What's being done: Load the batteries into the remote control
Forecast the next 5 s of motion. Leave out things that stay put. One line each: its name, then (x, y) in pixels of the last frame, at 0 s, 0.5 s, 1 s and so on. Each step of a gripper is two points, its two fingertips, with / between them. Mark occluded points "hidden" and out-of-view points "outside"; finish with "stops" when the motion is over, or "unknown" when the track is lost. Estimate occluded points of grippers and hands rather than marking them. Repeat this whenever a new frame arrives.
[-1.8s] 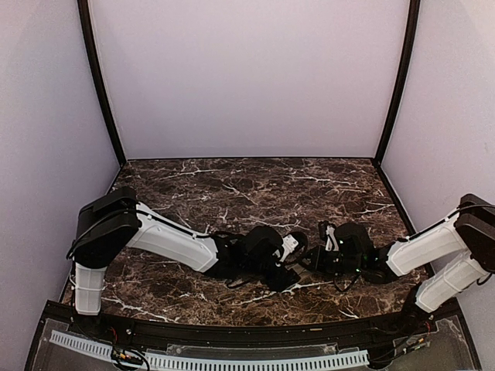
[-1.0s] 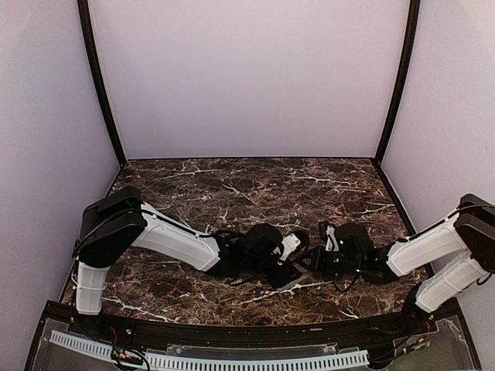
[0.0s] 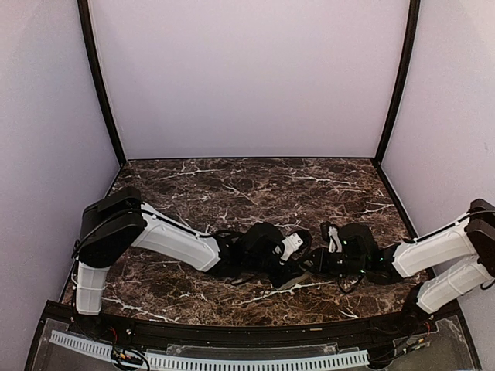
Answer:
robot's left gripper: (298, 269)/(302, 274) (299, 271)/(303, 277) (298, 271)/(302, 277) (298, 271)/(302, 276) (298, 270)/(302, 276) (294, 267)/(303, 283) (273, 267)/(283, 285) (271, 273)/(281, 294) (272, 275)/(283, 294) (274, 275)/(285, 293) (278, 276)/(288, 292)
robot's right gripper: (299, 262)/(303, 263) (303, 264)/(309, 265) (308, 256)/(315, 258) (307, 265)/(312, 265) (307, 264)/(309, 265) (304, 260)/(305, 260) stops

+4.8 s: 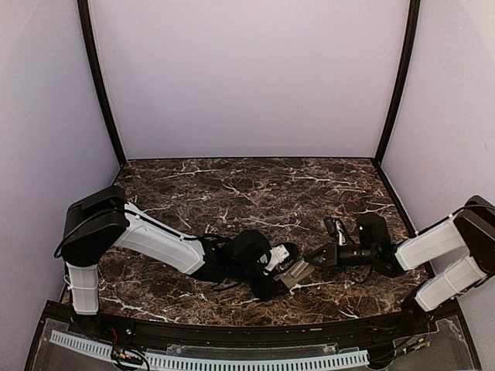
robot's left gripper: (277, 275)/(288, 292) (280, 276)/(289, 290) (280, 276)/(290, 290) (281, 276)/(290, 289) (281, 276)/(290, 289) (283, 274)/(293, 289) (287, 269)/(296, 284) (295, 262)/(298, 267) (294, 265)/(297, 270) (296, 270)/(298, 275) (296, 274)/(298, 278)

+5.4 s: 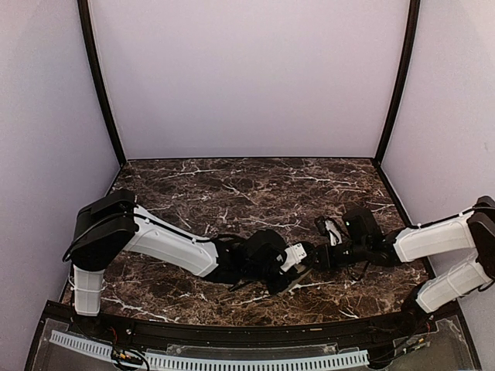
robot's left gripper: (296, 274)/(298, 278) (296, 274)/(298, 278) (296, 274)/(298, 278) (296, 275)/(297, 279) (295, 275)/(297, 279) (295, 275)/(297, 279) (294, 272)/(296, 278) (292, 271)/(296, 279) (289, 271)/(296, 285) (279, 266)/(289, 281) (286, 263)/(297, 279)
robot's right gripper: (303, 262)/(308, 261) (306, 260)/(310, 259) (303, 257)/(303, 257) (295, 263)/(295, 263) (301, 253)/(303, 252) (305, 261)/(309, 261) (302, 259)/(304, 259) stops

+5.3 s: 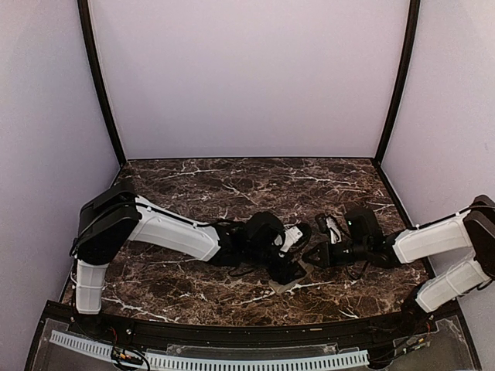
robot's left gripper: (293, 260)/(305, 275) (292, 267)/(302, 279) (294, 267)/(301, 276) (293, 267)/(302, 281) (279, 267)/(286, 282) (282, 264)/(287, 274) (287, 258)/(297, 280) (289, 268)/(297, 289) (290, 270)/(296, 287) (290, 270)/(296, 286) (283, 268)/(291, 290)

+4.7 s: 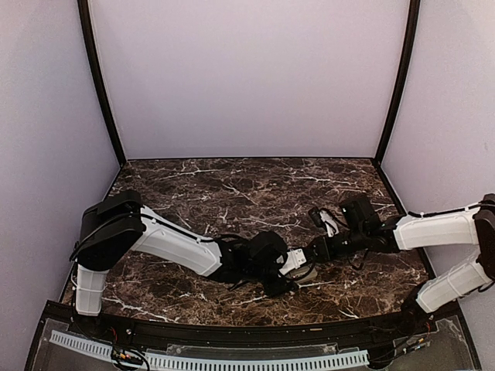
robot's left gripper: (290, 268)/(297, 288) (277, 269)/(286, 291) (276, 271)/(283, 288) (276, 272)/(283, 287) (276, 272)/(282, 287) (276, 272)/(282, 288) (276, 270)/(284, 290) (293, 258)/(301, 279) (293, 267)/(299, 284) (294, 269)/(299, 284) (295, 268)/(300, 280)
robot's right gripper: (301, 255)/(306, 254) (292, 258)/(293, 258) (287, 262)/(287, 262) (286, 267)/(286, 267) (285, 266)/(285, 266) (295, 245)/(299, 244) (310, 258)/(317, 257) (309, 259)/(317, 258) (309, 261)/(316, 260) stops

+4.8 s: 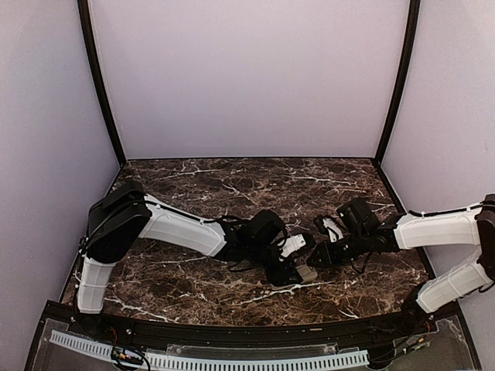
robot's left gripper: (295, 268)/(301, 282) (295, 268)/(300, 279) (295, 267)/(301, 283) (276, 272)/(281, 292) (272, 271)/(276, 291) (272, 272)/(276, 289) (272, 273)/(277, 289) (272, 273)/(277, 289) (272, 271)/(277, 291) (298, 249)/(303, 270) (298, 263)/(302, 281)
robot's right gripper: (308, 263)/(314, 262) (308, 263)/(313, 263) (309, 265)/(314, 264) (309, 263)/(314, 262) (307, 257)/(307, 257) (291, 269)/(291, 269) (290, 272)/(290, 272) (295, 252)/(297, 251) (310, 264)/(319, 263) (308, 268)/(315, 268) (309, 268)/(310, 268)

